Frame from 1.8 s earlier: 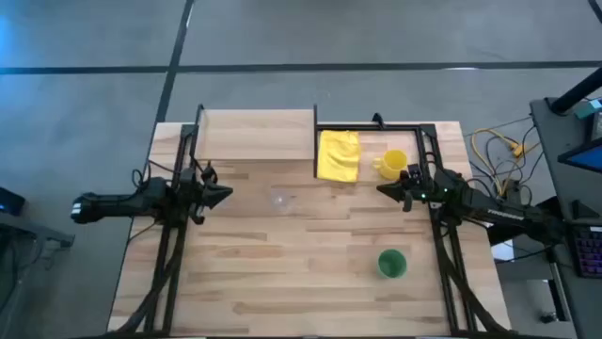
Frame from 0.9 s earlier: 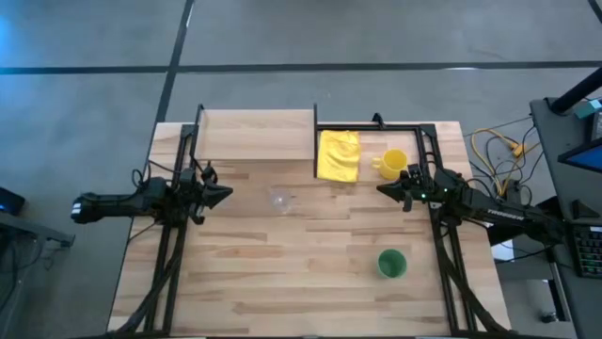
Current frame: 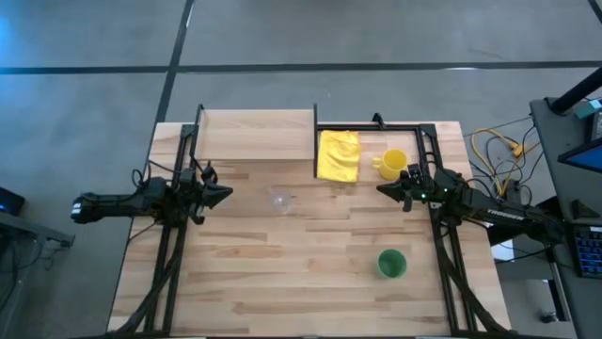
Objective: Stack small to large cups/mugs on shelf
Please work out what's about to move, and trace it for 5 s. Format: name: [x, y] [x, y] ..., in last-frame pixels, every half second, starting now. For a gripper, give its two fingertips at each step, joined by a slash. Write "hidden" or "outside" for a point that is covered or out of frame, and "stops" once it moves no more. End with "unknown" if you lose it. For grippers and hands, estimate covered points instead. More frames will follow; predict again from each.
robot's left gripper: [235, 193]/[235, 193] [235, 193]/[235, 193] [235, 193]/[235, 193] [227, 183]/[227, 183] [250, 181]/[250, 181] [278, 173]/[278, 173] [285, 177]/[287, 179] [287, 208]/[288, 211] [283, 203]/[285, 207] [278, 203]/[280, 206] [278, 202]/[279, 206]
robot's right gripper: [376, 187]/[376, 187] [376, 187]/[376, 187] [377, 183]/[377, 183] [378, 179]/[378, 179] [390, 163]/[390, 163] [389, 161]/[389, 161] [388, 162]/[388, 162] stops

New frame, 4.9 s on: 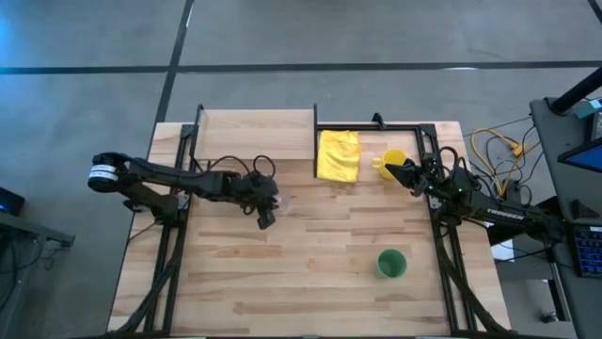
clear plastic cup: [280, 201] [279, 201] [274, 198] [252, 183] [216, 158] [214, 145] [212, 134] stops
robot's left gripper: [277, 202]/[278, 206] [279, 204]/[280, 208] [279, 202]/[279, 202] [255, 181]/[255, 181] [224, 145]/[224, 145] [215, 132]/[215, 132] [225, 128]/[225, 128] [226, 130]/[226, 130] stops

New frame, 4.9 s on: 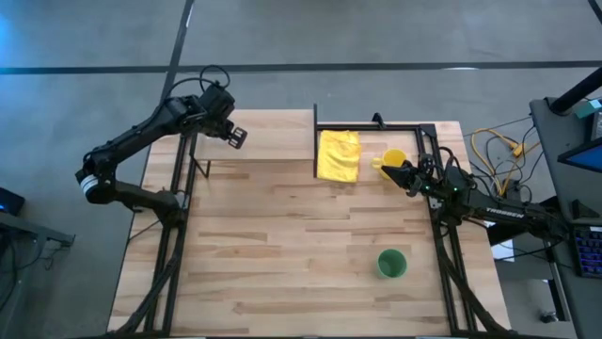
robot's left gripper: [231, 129]/[231, 129] [229, 130]/[230, 131] [231, 124]/[234, 127] [256, 122]/[258, 126] [281, 125]/[282, 129] [284, 124]/[285, 128] [279, 122]/[281, 126] [276, 121]/[277, 126] stops
robot's right gripper: [381, 166]/[381, 166] [381, 166]/[381, 166] [381, 166]/[381, 166] [396, 156]/[396, 156] [398, 151]/[398, 151] [393, 161]/[394, 159] [395, 173]/[397, 169] [393, 177]/[395, 173] [397, 175]/[399, 172] [387, 170]/[388, 167] [392, 172]/[394, 170]

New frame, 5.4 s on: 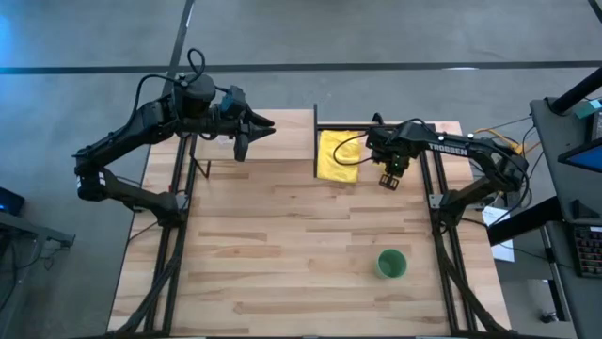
yellow mug: [389, 158] [367, 146] [345, 133] [313, 132] [298, 137] [293, 144] [292, 146] [294, 147] [297, 146] [299, 144] [300, 140]
robot's left gripper: [273, 124]/[274, 128] [273, 124]/[274, 128] [273, 123]/[274, 127] [263, 124]/[265, 129] [268, 128]/[270, 132] [277, 132]/[279, 136] stops
robot's right gripper: [393, 172]/[394, 171] [390, 168]/[390, 167] [363, 144]/[363, 144] [325, 138]/[325, 138] [310, 146]/[310, 146] [307, 152]/[307, 152] [305, 154]/[305, 154] [305, 155]/[305, 154] [303, 153]/[303, 152] [304, 149]/[304, 149] [304, 148]/[304, 148]

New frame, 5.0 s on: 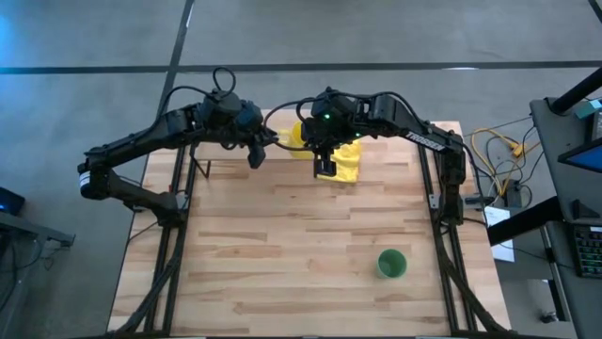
yellow mug: [300, 140] [301, 143] [301, 144] [301, 145] [301, 146] [300, 146] [296, 143] [289, 138] [281, 134] [265, 133] [260, 133]
robot's left gripper: [275, 134]/[277, 137] [284, 133]/[285, 138] [285, 134]/[287, 139] [284, 137]/[286, 142] [284, 143]/[286, 147] [284, 142]/[285, 145] [284, 143]/[284, 144] [278, 135]/[279, 137] [264, 136]/[265, 138] [248, 136]/[249, 137] [244, 139]/[245, 140]
robot's right gripper: [304, 148]/[304, 148] [304, 150]/[304, 150] [304, 150]/[304, 150] [304, 150]/[304, 150] [303, 150]/[303, 150] [304, 149]/[304, 149] [304, 149]/[304, 148] [301, 140]/[301, 137] [318, 133]/[319, 131] stops

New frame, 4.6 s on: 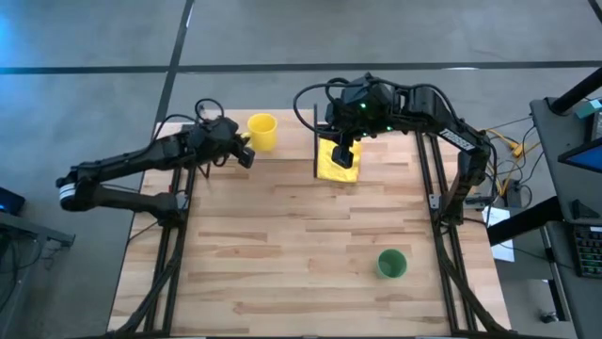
green cup: [391, 264] [391, 264] [391, 264] [391, 264] [391, 264] [391, 264] [391, 264] [391, 264] [391, 264] [383, 253] [362, 227]
robot's left gripper: [246, 136]/[248, 137] [244, 139]/[246, 140] [244, 140]/[246, 141] [241, 136]/[245, 138] [246, 136]/[252, 139] [237, 124]/[242, 127] [228, 121]/[233, 124] [236, 123]/[240, 127] stops
robot's right gripper: [320, 135]/[320, 133] [320, 135]/[320, 133] [320, 135]/[320, 133] [320, 135]/[320, 133] [328, 141]/[329, 139] [349, 181]/[350, 180] [378, 226]/[380, 224] [389, 254]/[391, 253] [396, 260]/[399, 258] [396, 257]/[401, 252] [398, 252]/[400, 250]

